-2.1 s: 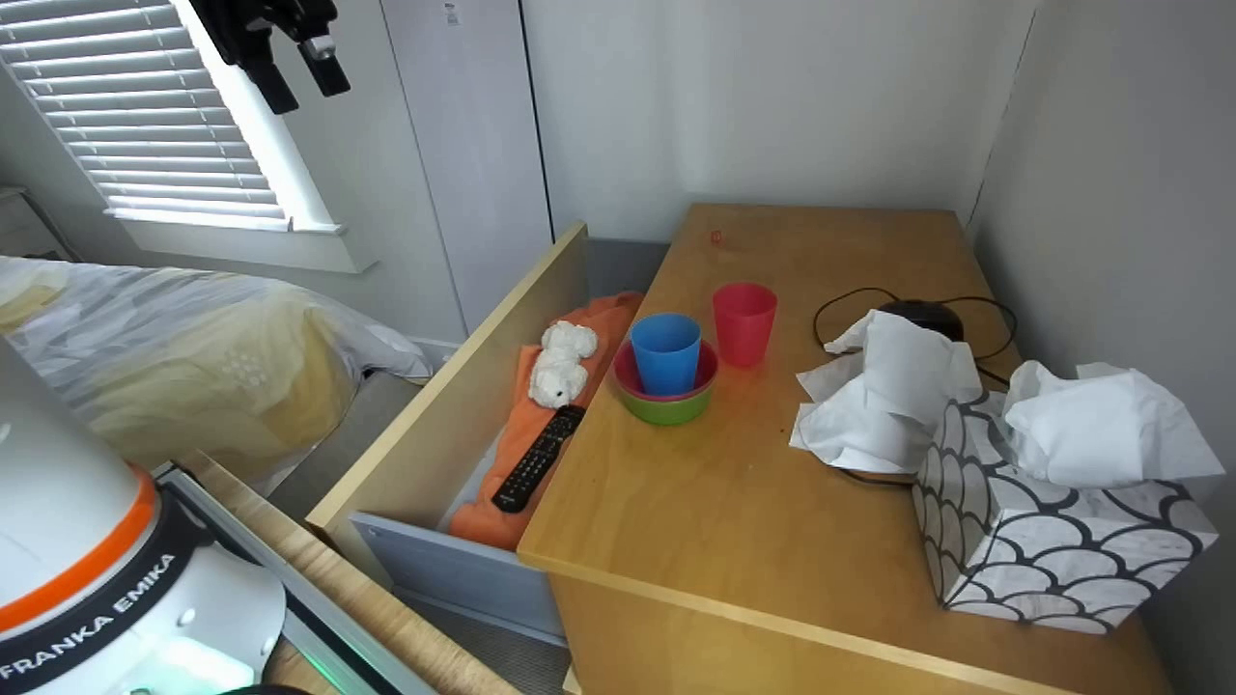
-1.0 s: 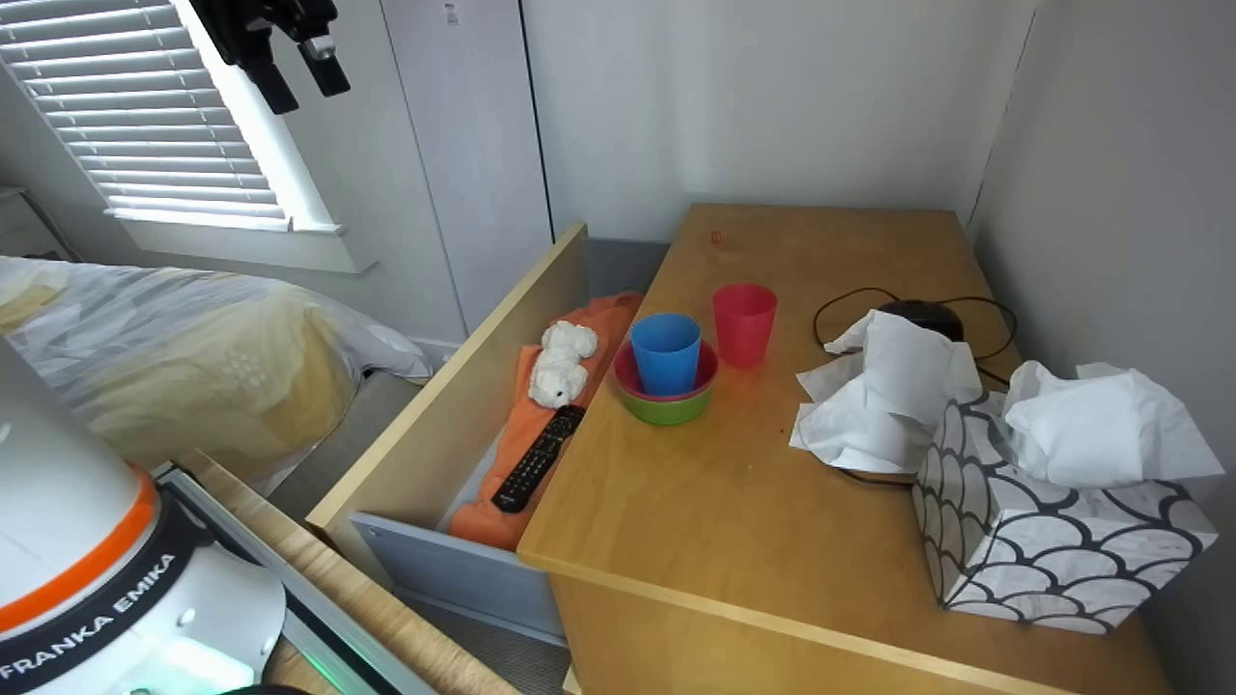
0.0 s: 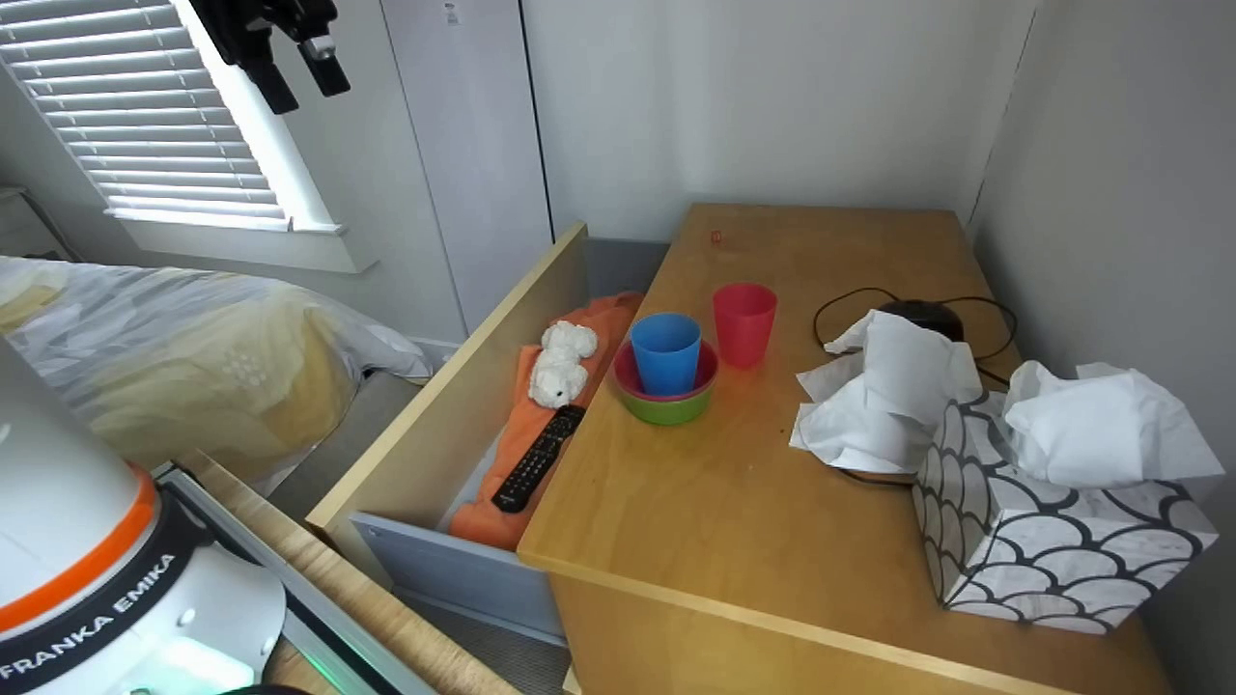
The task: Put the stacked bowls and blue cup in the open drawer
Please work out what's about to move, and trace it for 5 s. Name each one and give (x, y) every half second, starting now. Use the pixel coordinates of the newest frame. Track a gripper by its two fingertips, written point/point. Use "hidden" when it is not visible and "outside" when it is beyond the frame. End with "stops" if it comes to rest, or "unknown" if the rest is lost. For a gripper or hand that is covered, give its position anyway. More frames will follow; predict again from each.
gripper: (337, 96)/(289, 112) (337, 96)/(289, 112) (337, 96)/(289, 112) (337, 96)/(289, 112) (337, 96)/(289, 112) (337, 96)/(289, 112) (346, 94)/(297, 109) (437, 126)/(389, 126) (524, 207)/(476, 198) (569, 290)/(520, 274) (574, 296)/(526, 279)

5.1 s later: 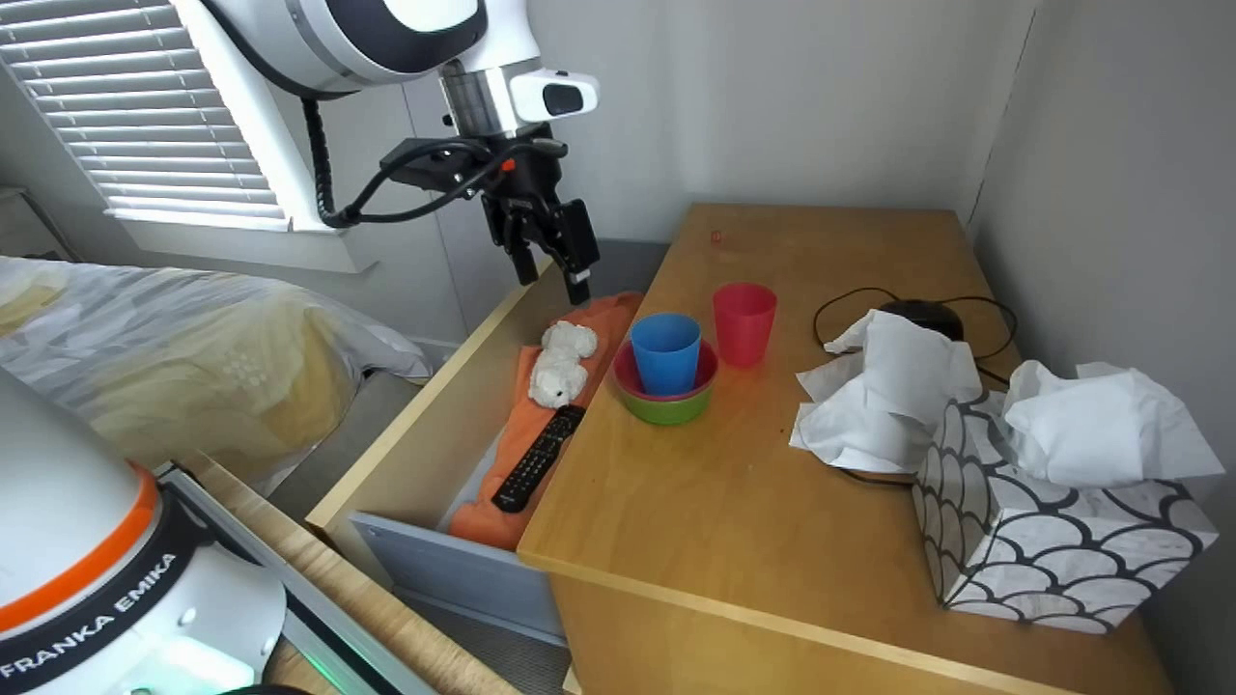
stacked red and green bowls: (664, 382) (664, 382) (664, 382) (664, 382) (660, 382) (645, 378) (613, 367) (566, 354) (541, 348) (539, 362) (535, 390)
blue plastic cup: (666, 353) (666, 353) (675, 353) (682, 353) (678, 354) (660, 352) (625, 343) (575, 330) (550, 324) (547, 336) (543, 363)
gripper: (579, 301)/(532, 283) (608, 334)/(559, 315) (631, 346)/(576, 336) (640, 352)/(582, 349) (629, 366)/(591, 364) (612, 367)/(607, 367) (583, 356)/(579, 356) (531, 347)/(528, 348) (501, 348)/(498, 348) (503, 347)/(499, 348) (505, 386)/(501, 386)

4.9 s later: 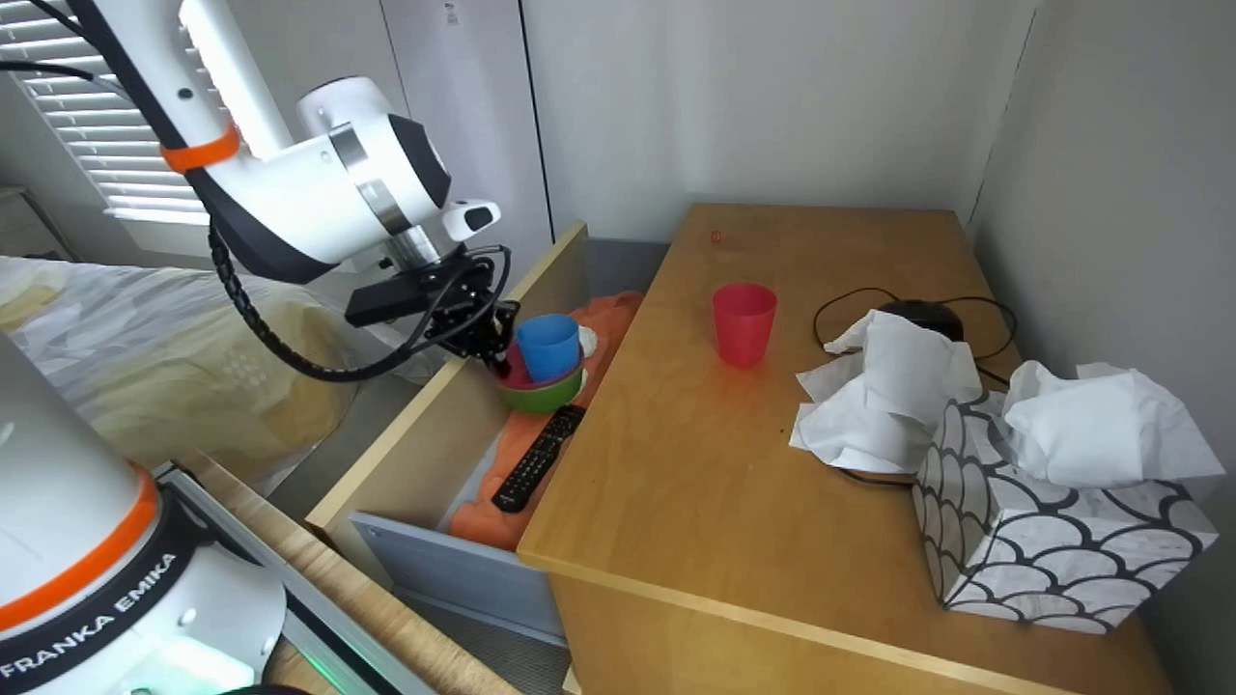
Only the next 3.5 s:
stacked red and green bowls: (541, 376) (520, 423) (525, 425) (535, 442) stops
blue plastic cup: (548, 349) (530, 398) (537, 400) (545, 425) (550, 434) stops
gripper: (506, 372)/(502, 372) (485, 420)/(481, 421) (495, 427)/(492, 428) (505, 453)/(502, 455) (516, 450)/(484, 465) (509, 430)/(453, 459) (485, 388)/(427, 417) (508, 307)/(450, 326)

